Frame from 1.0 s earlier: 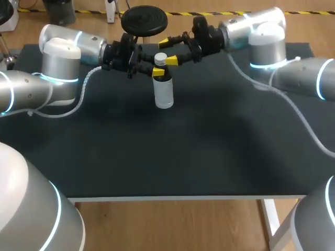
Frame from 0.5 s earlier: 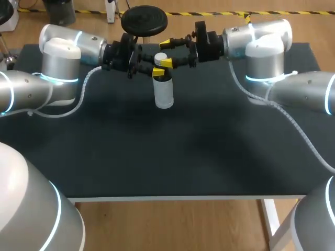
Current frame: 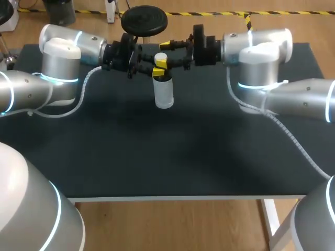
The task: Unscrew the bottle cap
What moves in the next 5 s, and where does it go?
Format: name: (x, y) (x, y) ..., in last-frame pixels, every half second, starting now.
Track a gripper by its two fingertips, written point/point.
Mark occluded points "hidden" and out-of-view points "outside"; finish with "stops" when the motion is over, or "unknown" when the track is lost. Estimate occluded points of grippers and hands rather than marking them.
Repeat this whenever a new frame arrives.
white bottle cap: (161, 59) (161, 59) (161, 59) (161, 59) (160, 57) (160, 54) (168, 48) (189, 49) (195, 57) (202, 64) (207, 72)
robot's right gripper: (155, 62)/(158, 48) (152, 63)/(156, 48) (152, 61)/(155, 53) (154, 60)/(155, 54) (155, 60)/(152, 53) (155, 57)/(150, 51) (166, 52)/(159, 46) (186, 52)/(181, 47) (196, 54)/(191, 49) (202, 67)/(199, 62) (201, 74)/(200, 69)

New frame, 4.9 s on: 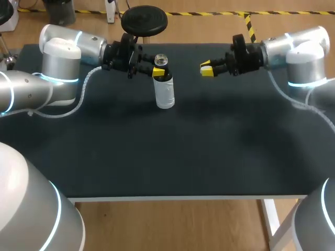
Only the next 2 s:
white bottle cap: (207, 71) (208, 79) (209, 86) (211, 87) (214, 89)
robot's right gripper: (201, 72)/(200, 68) (199, 81)/(202, 77) (201, 86)/(207, 82) (203, 87)/(210, 83) (206, 88)/(212, 84)

